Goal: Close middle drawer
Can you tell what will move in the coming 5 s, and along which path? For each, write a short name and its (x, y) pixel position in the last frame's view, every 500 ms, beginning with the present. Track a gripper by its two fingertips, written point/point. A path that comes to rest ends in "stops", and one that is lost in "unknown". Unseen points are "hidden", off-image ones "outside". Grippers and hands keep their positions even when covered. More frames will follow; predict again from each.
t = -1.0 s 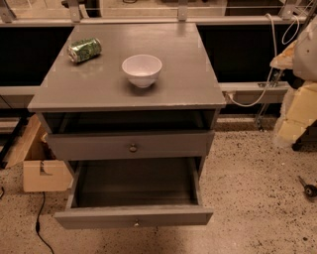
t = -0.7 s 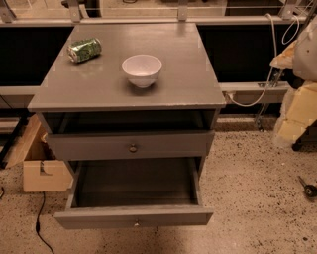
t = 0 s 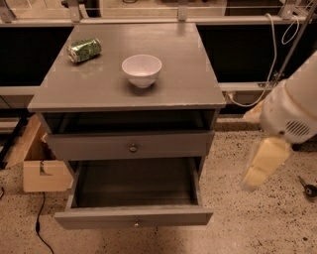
robot gripper with yellow fingers: (244, 118)/(247, 188) (234, 140)/(234, 207) (224, 162)/(220, 227) (217, 176)/(216, 240) (203, 193)/(211, 252) (197, 206)/(209, 252) (190, 216)/(206, 252) (185, 219)/(202, 252) (185, 219)/(203, 252) (181, 217)/(203, 252) (178, 220)/(196, 252)

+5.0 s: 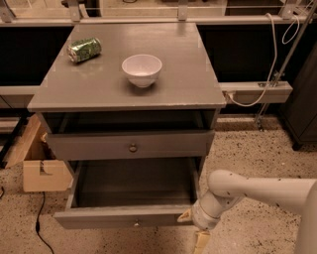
gray wooden drawer with knob: (136, 192) (136, 191) (136, 189) (136, 187) (136, 184) (136, 181) (136, 179) (136, 172) (137, 166) (137, 163) (137, 161)
robot gripper with yellow fingers: (178, 220)/(196, 252) (181, 226)/(187, 238) (181, 224)/(183, 229) (181, 219)/(181, 222) (180, 214)/(181, 217) (180, 209)/(180, 213) (179, 205)/(180, 208) (181, 196)/(181, 199) (183, 189)/(183, 192) (185, 185)/(185, 188) (187, 183)/(188, 186)

